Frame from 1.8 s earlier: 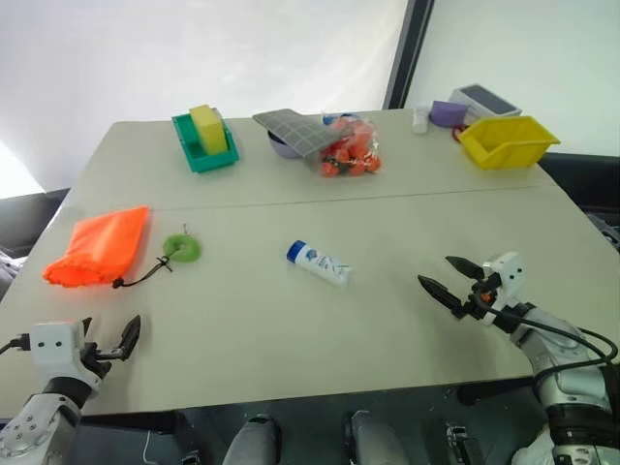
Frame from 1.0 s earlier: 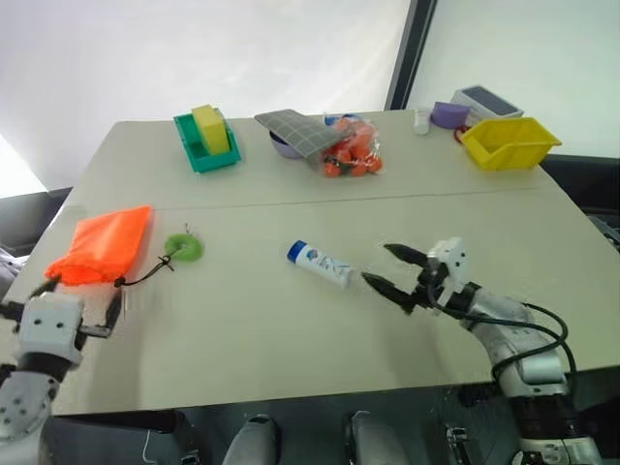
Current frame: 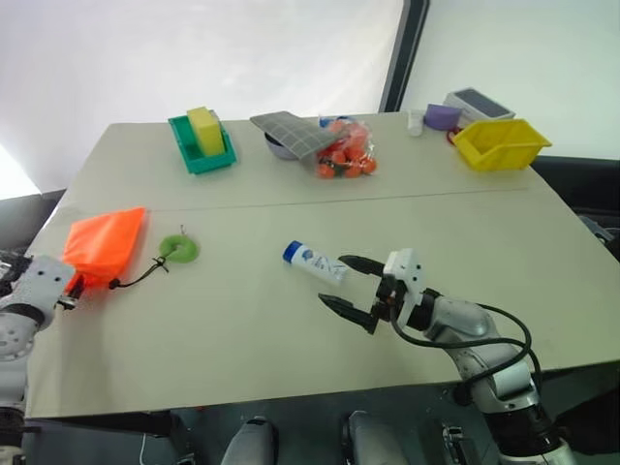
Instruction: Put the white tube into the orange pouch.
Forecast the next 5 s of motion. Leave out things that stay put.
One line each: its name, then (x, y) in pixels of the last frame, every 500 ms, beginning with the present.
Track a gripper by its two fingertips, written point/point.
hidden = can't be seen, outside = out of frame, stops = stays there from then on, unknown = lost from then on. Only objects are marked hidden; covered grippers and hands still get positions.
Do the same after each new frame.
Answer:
white tube with blue cap: (318, 264) (318, 264) (318, 264) (318, 264) (316, 264) (284, 292) (254, 302) (231, 296) hidden (211, 314) (190, 334)
orange drawstring pouch: (99, 249) (103, 244) (154, 260) (177, 280) (183, 284) (185, 283) (187, 286) (189, 294) (192, 303) (192, 314) (176, 325)
green drawstring ring: (181, 248) (178, 249) (189, 250) (203, 251) (205, 252) (204, 252) (204, 253) (203, 254) (205, 258) (206, 260) (218, 275)
left gripper: (46, 264)/(82, 277) (103, 270)/(109, 271) (175, 257)/(182, 261) (188, 286)/(195, 288) (198, 298)/(205, 300) (206, 295)/(212, 297) (220, 298)/(226, 299) (238, 304)/(244, 307) (249, 309)/(255, 313) (232, 340)/(238, 342) (167, 359)/(173, 361)
right gripper: (338, 258)/(318, 294) (345, 256)/(323, 290) (347, 257)/(323, 286) (336, 258)/(313, 286) (330, 260)/(315, 279) (302, 284)/(290, 308) (270, 292)/(261, 318) (239, 285)/(233, 310) (212, 295)/(209, 316) (248, 289)/(241, 334) (272, 271)/(261, 314)

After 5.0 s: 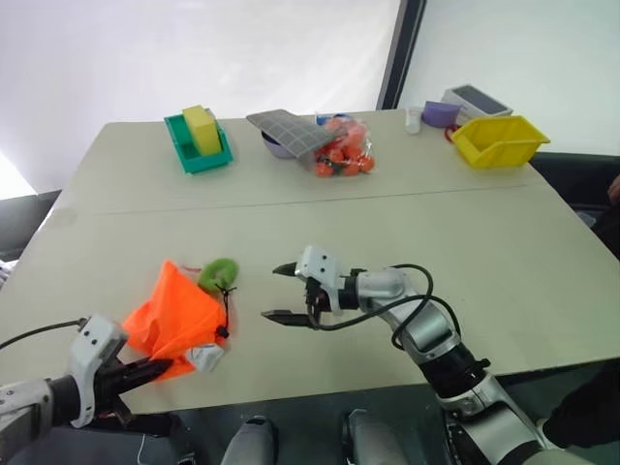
orange drawstring pouch: (176, 325) (178, 317) (177, 314) (175, 321) (176, 325) (181, 327) (184, 327) (184, 318) (184, 315) (188, 317) (190, 315)
green drawstring ring: (218, 275) (217, 274) (215, 275) (212, 275) (214, 274) (218, 275) (223, 277) (266, 287) (284, 293) (286, 287) (295, 272)
left gripper: (167, 359)/(173, 361) (176, 318)/(198, 332) (180, 297)/(206, 315) (202, 267)/(231, 288) (196, 257)/(230, 273) (206, 264)/(236, 277) (219, 272)/(239, 281) (259, 277)/(270, 282) (275, 281)/(282, 285) (260, 266)/(278, 276) (247, 268)/(273, 288)
right gripper: (272, 271)/(261, 314) (248, 267)/(233, 289) (236, 267)/(232, 279) (259, 267)/(260, 274) (288, 266)/(287, 270) (288, 274)/(288, 278) (286, 276)/(286, 280) (293, 270)/(284, 281) (298, 275)/(283, 288) (298, 278)/(289, 285) (305, 267)/(302, 270)

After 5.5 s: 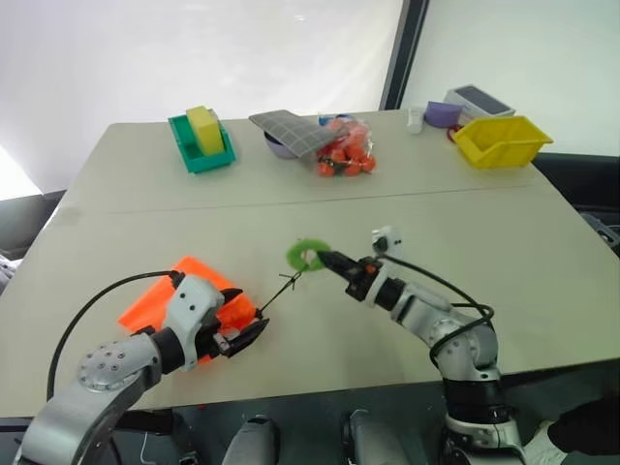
white tube with blue cap: (199, 322) hidden (215, 314) (215, 314) (215, 314) (215, 314) (215, 314) (215, 314) hidden hidden hidden
green drawstring ring: (309, 255) (321, 234) (317, 230) (304, 230) (319, 229) (319, 235) (318, 231) (316, 227) (309, 223) stops
left gripper: (243, 291)/(270, 319) (246, 277)/(271, 306) (254, 274)/(273, 304) (253, 264)/(272, 295) (263, 261)/(285, 292) (248, 262)/(267, 291) (258, 260)/(270, 293) (274, 264)/(286, 301) (271, 270)/(285, 301) (269, 277)/(281, 297) (266, 285)/(274, 293)
right gripper: (319, 251)/(316, 254) (330, 231)/(328, 233) (326, 226)/(325, 229) (315, 226)/(312, 229) (328, 226)/(326, 229) (328, 234)/(326, 237) (327, 229)/(325, 232) (326, 224)/(325, 227) (320, 220)/(318, 222) stops

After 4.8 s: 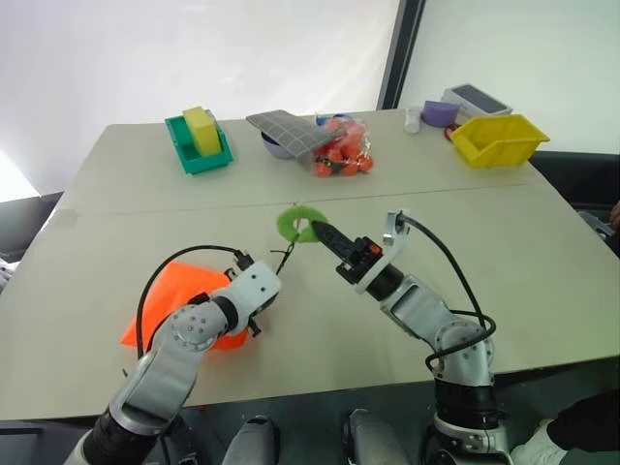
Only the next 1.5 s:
green drawstring ring: (302, 224) (312, 220) (326, 243) (325, 257)
left gripper: (269, 282)/(277, 291) (262, 289)/(268, 296) (248, 307)/(261, 327) (199, 281)/(223, 302)
right gripper: (314, 220)/(311, 223) (324, 215)/(322, 218) (338, 224)/(335, 230) (357, 236)/(344, 243)

